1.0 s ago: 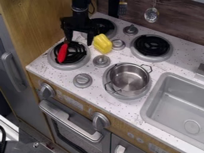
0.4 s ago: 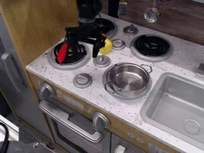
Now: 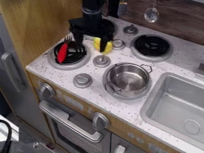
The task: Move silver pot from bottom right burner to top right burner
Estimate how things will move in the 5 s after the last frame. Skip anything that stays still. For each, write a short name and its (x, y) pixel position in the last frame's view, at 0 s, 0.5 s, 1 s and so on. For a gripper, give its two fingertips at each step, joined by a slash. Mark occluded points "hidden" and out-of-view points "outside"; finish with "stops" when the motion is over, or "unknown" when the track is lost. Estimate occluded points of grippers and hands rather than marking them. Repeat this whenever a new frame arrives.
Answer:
silver pot: (129, 80) (129, 80) (131, 87) (132, 94) (133, 92) (136, 80) (127, 70) (118, 61) (116, 59) stops
black robot gripper: (79, 47)/(102, 52) (109, 70)/(130, 77) (121, 83)/(141, 92) (126, 91)/(146, 101) (126, 88)/(147, 100) (127, 79)/(146, 87) (116, 70)/(135, 76) (105, 60)/(125, 66) (105, 54)/(124, 59) (115, 48)/(136, 53) (123, 51)/(144, 57)

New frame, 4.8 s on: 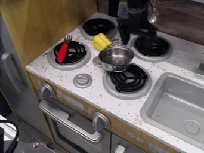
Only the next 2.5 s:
silver pot: (116, 59) (116, 59) (115, 59) (116, 58) (128, 51) (139, 44)
black robot gripper: (125, 44)/(147, 49) (121, 61)/(140, 69) (124, 67)/(133, 71) (126, 67)/(130, 70) (137, 61)/(141, 64) (149, 56)/(153, 58)

